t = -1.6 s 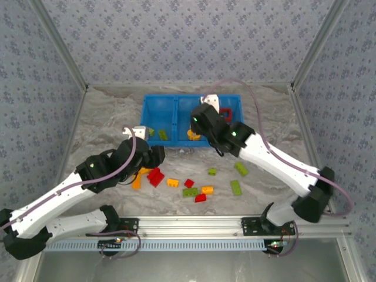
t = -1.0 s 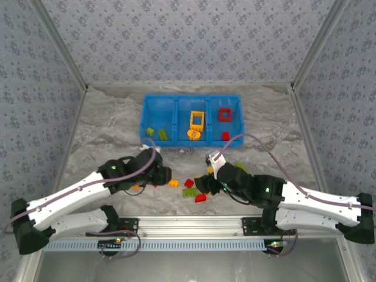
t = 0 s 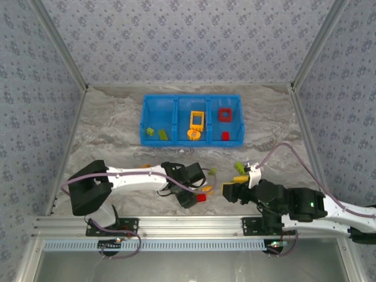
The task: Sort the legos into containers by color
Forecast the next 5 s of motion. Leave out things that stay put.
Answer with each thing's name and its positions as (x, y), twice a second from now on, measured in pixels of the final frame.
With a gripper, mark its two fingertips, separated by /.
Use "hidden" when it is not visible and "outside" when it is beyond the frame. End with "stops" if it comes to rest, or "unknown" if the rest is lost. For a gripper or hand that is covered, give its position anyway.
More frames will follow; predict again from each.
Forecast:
long green brick: hidden hidden (194, 191) (184, 173) hidden hidden (168, 130) stops
robot's left gripper: (184, 189)/(191, 202) (186, 190)/(191, 200) (190, 192)/(192, 196) (178, 165)/(181, 168) (158, 138)/(162, 137) (165, 132)/(168, 130) (160, 127)/(169, 123) (128, 139)/(139, 135) (112, 168)/(124, 163) stops
robot's right gripper: (221, 184)/(234, 179) (221, 185)/(233, 180) (221, 184)/(233, 179) (212, 177)/(226, 173) (177, 156)/(192, 151) (168, 155)/(183, 149) (169, 156)/(184, 149) (150, 174)/(161, 159) (147, 179)/(155, 162) (144, 174)/(153, 159) (144, 169)/(150, 160)

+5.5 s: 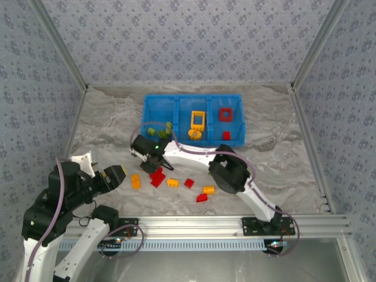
orange brick: hidden (184, 125) hidden hidden (183, 135) (183, 135) (183, 135) (183, 135) hidden (183, 135) (183, 135)
small green brick: hidden (212, 172) (212, 172) (212, 172) (212, 172) (212, 172) hidden hidden hidden hidden (159, 127)
robot's left gripper: (113, 174)/(124, 169) (151, 162)/(162, 161) (164, 156)/(178, 158) (163, 156)/(177, 157) (154, 158)/(168, 160) (190, 171)/(204, 177) (206, 170)/(221, 174) (208, 171)/(215, 173) (192, 157)/(199, 158) (153, 129)/(159, 128) (155, 125)/(161, 124)
robot's right gripper: (149, 167)/(153, 162) (183, 132)/(189, 130) (184, 135)/(190, 135) (182, 133)/(193, 133) (189, 131)/(200, 129) (218, 179)/(233, 177) (229, 176)/(245, 172) (229, 175)/(245, 171) (213, 176)/(230, 170) (166, 169)/(181, 159) (161, 164)/(176, 155)

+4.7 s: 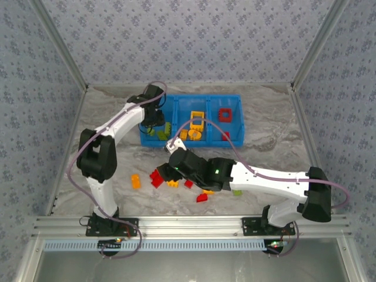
wide red brick: (159, 180) (159, 180) (159, 180) hidden hidden hidden hidden hidden hidden hidden (223, 128)
robot's left gripper: (153, 124)/(159, 123) (154, 128)/(162, 127) (149, 116)/(161, 114) (112, 145)/(128, 140) (108, 155)/(124, 150) (110, 156)/(125, 151) (117, 166)/(131, 162) (141, 167)/(151, 163) (183, 160)/(197, 161) (190, 150)/(204, 152) (178, 149)/(193, 150)
robot's right gripper: (162, 166)/(177, 157) (161, 164)/(176, 155) (162, 174)/(178, 163) (153, 181)/(168, 169) (155, 187)/(169, 174) (154, 187)/(166, 175) (160, 184)/(170, 176) (194, 152)/(207, 147) (220, 129)/(233, 128) (218, 125)/(231, 125) (217, 120)/(231, 120)

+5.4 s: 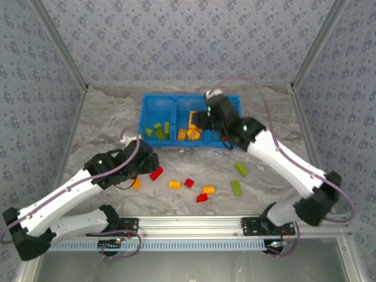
orange brick: (136, 182) (136, 182) (136, 182) hidden hidden hidden hidden (185, 123) stops
robot's left gripper: (139, 163)/(154, 160) (127, 188)/(142, 183) (132, 186)/(141, 183) (136, 173)/(142, 171) (178, 130)/(183, 130) (186, 124)/(191, 124) (182, 125)/(189, 126) (183, 121)/(194, 122) (167, 133)/(181, 134) (157, 158)/(170, 160) (150, 161)/(164, 162)
robot's right gripper: (199, 115)/(214, 113) (160, 199)/(171, 184) (156, 199)/(166, 185) (159, 189)/(171, 176) (186, 140)/(203, 134) (200, 139)/(217, 136) (202, 142)/(219, 139) (203, 144)/(220, 140) (209, 155)/(225, 150) (210, 161)/(227, 156) (199, 168)/(216, 161)

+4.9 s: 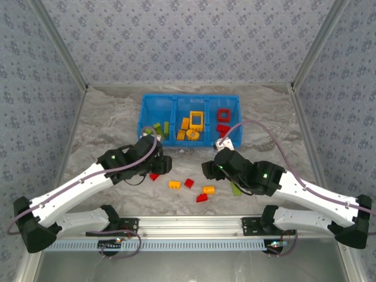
narrow red brick: (156, 173) hidden hidden hidden hidden hidden hidden hidden (214, 134) stops
robot's left gripper: (155, 162)/(168, 163) (119, 166)/(131, 162) (115, 167)/(127, 163) (114, 166)/(126, 162) (122, 165)/(135, 163) (188, 159)/(201, 164) (209, 156)/(221, 162) (210, 156)/(222, 163) (208, 156)/(221, 163) (178, 170)/(192, 175) (163, 178)/(178, 186)
robot's right gripper: (206, 164)/(222, 159) (165, 184)/(177, 169) (159, 180)/(168, 164) (154, 171)/(161, 160) (163, 170)/(166, 166) (220, 133)/(225, 133) (218, 131)/(223, 131) (214, 134)/(222, 134) (215, 126)/(224, 126) (217, 141)/(228, 139) (206, 179)/(215, 173)

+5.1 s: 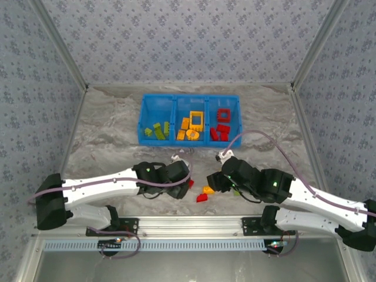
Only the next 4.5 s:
lime green brick: hidden hidden hidden (241, 169) (240, 169) (210, 159) hidden hidden (162, 113) (163, 115)
robot's left gripper: (168, 179)/(183, 187) (218, 171)/(232, 178) (233, 169)/(247, 166) (235, 175)/(246, 169) (236, 169)/(240, 167) (206, 158)/(211, 156) (147, 128)/(152, 127) (155, 113)/(159, 112) (157, 113)/(165, 111) (150, 104)/(162, 101)
robot's right gripper: (209, 177)/(220, 172) (239, 148)/(252, 145) (240, 139)/(255, 134) (244, 136)/(261, 131) (241, 136)/(258, 131) (238, 135)/(255, 129) (175, 150)/(187, 141) (167, 146)/(181, 138) (167, 147)/(181, 139) (185, 159)/(198, 152)

